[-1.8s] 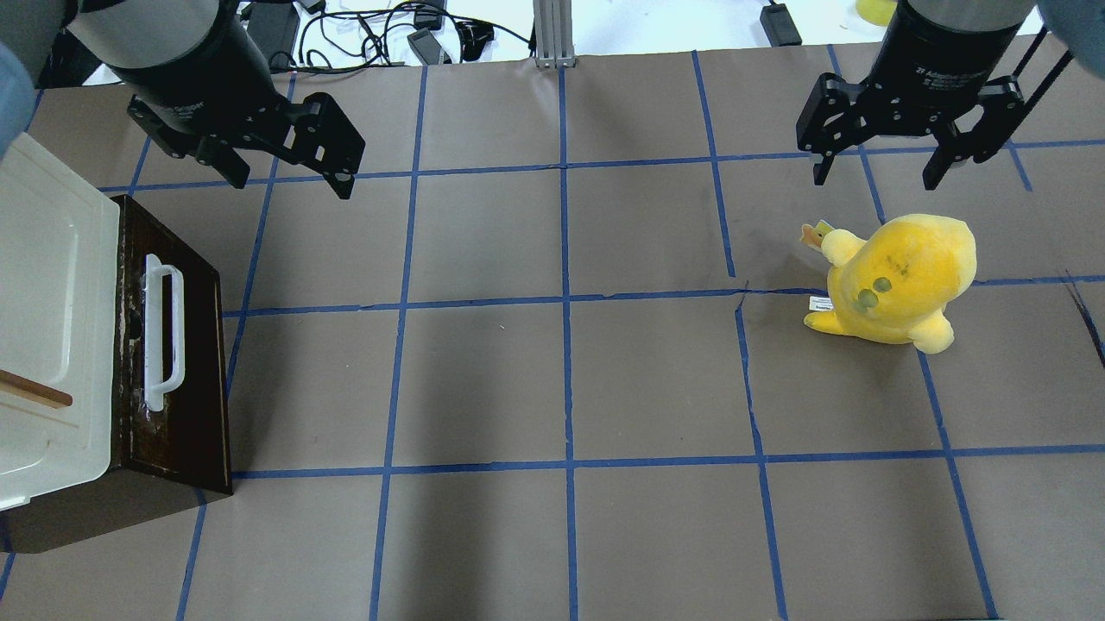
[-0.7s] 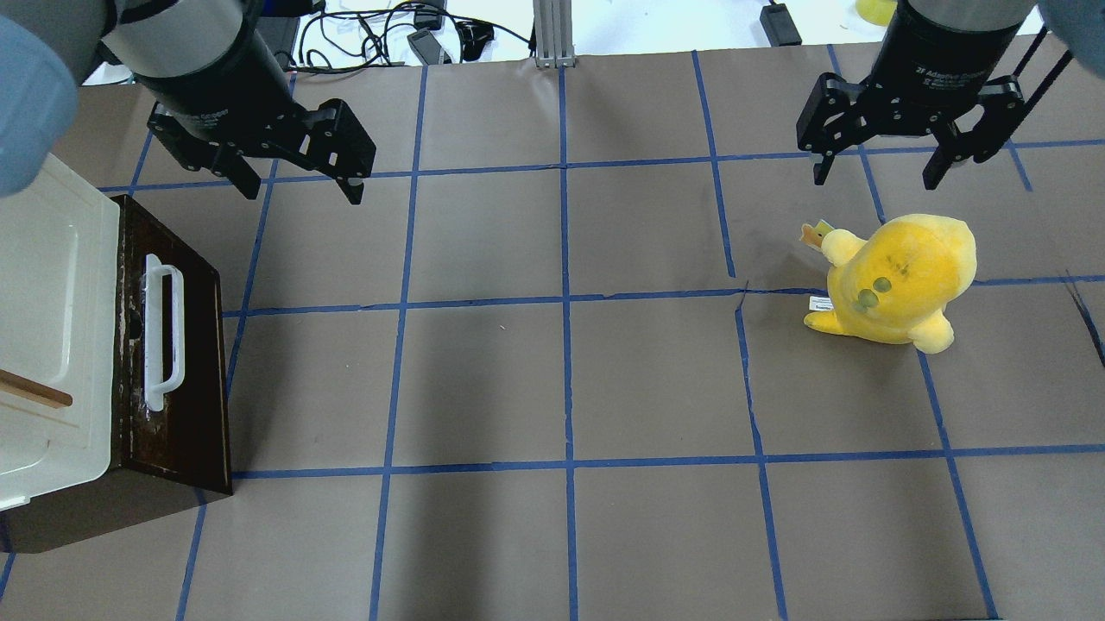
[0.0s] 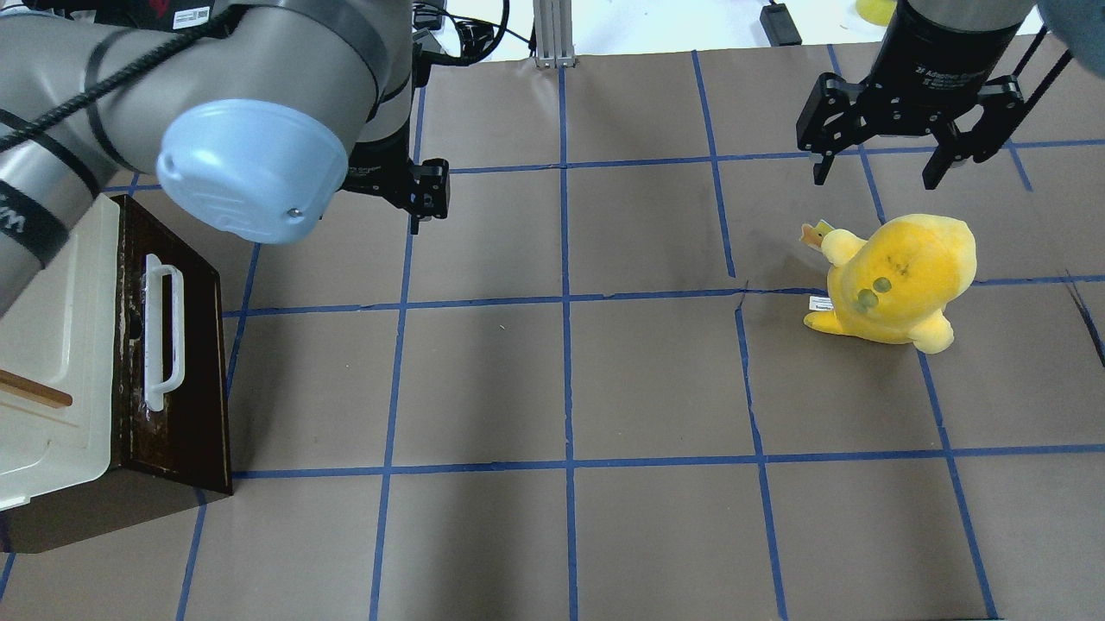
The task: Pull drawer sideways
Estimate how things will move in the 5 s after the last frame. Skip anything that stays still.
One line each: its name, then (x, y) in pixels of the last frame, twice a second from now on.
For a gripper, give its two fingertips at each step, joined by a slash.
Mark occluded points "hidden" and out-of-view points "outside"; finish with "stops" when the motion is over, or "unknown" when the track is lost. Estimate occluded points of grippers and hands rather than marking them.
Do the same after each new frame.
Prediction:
robot's left gripper: (323, 214)/(410, 227) (280, 255)/(354, 274) (236, 273)/(300, 301) (199, 285)/(255, 320) (171, 292)/(225, 329) (162, 284)/(212, 320) (154, 295)/(205, 324) (150, 305)/(201, 333) (145, 297)/(193, 327) (136, 306)/(164, 323) (140, 305)/(164, 321)

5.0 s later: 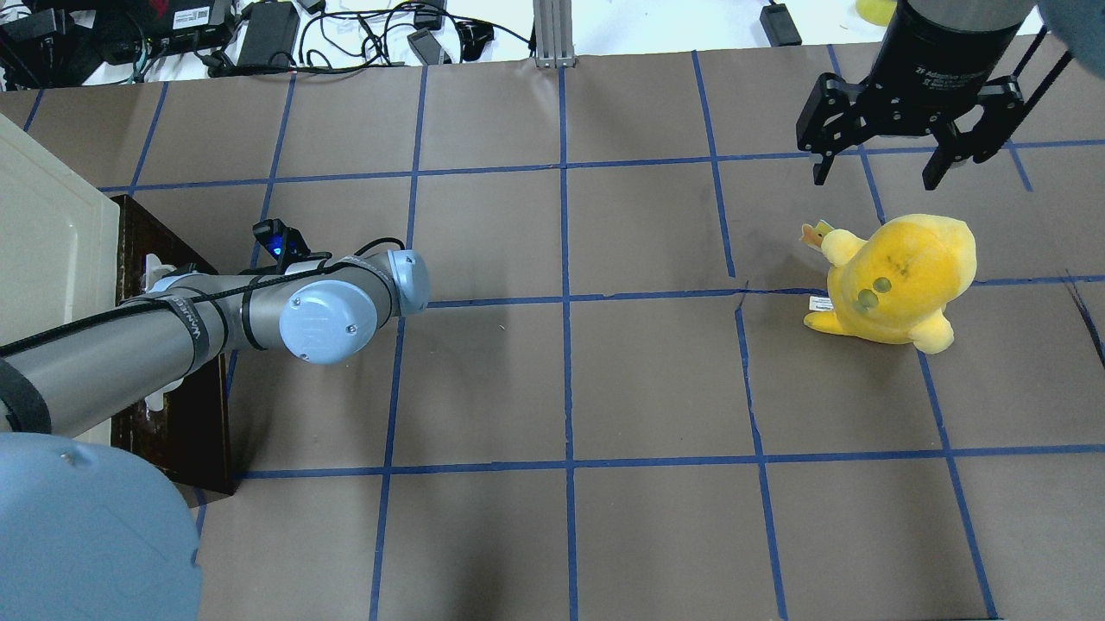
brown wooden drawer with white handle: (110, 347) (110, 347) (110, 347) (110, 347) (111, 346) (119, 345) (132, 342) (152, 338) (173, 333) (191, 330) (197, 331)
robot's left gripper: (140, 305)/(164, 321) (151, 297)/(170, 310) (157, 298)/(171, 308) (159, 299)/(170, 307) (161, 299)/(171, 307) (170, 295)/(180, 303) (183, 288)/(192, 296) (217, 277)/(227, 286) (244, 272)/(255, 280) (257, 269)/(267, 277) (252, 259)/(279, 282)

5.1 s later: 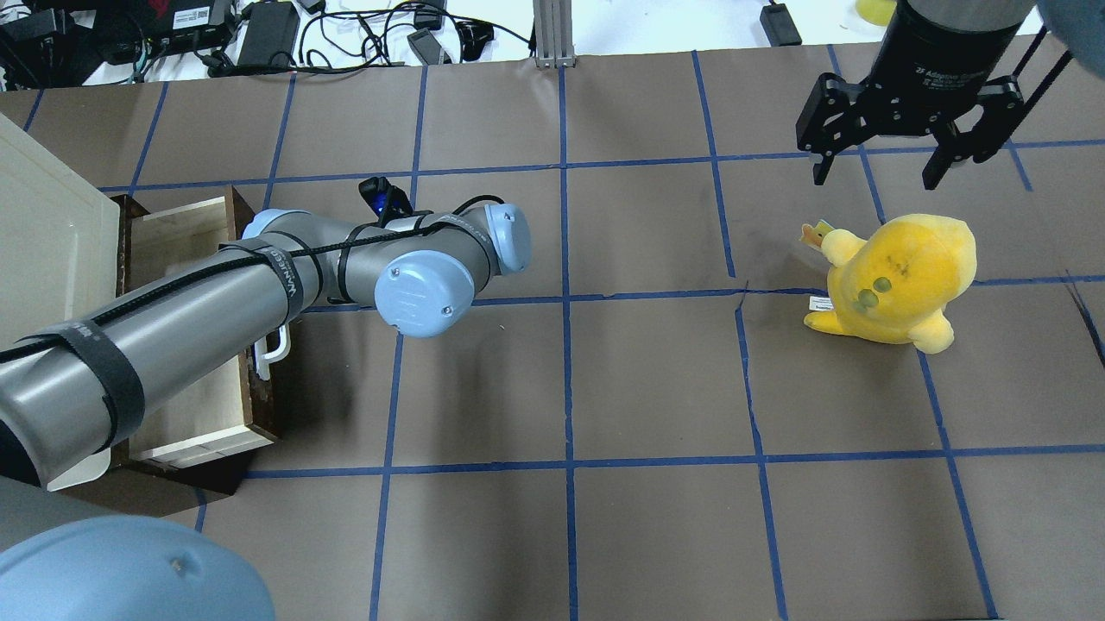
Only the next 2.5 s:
robot's left gripper: (249, 254)/(286, 284) (271, 225)/(325, 266) (315, 207)/(394, 236) (281, 192)/(374, 203) (239, 202)/(335, 203) (220, 196)/(315, 201)

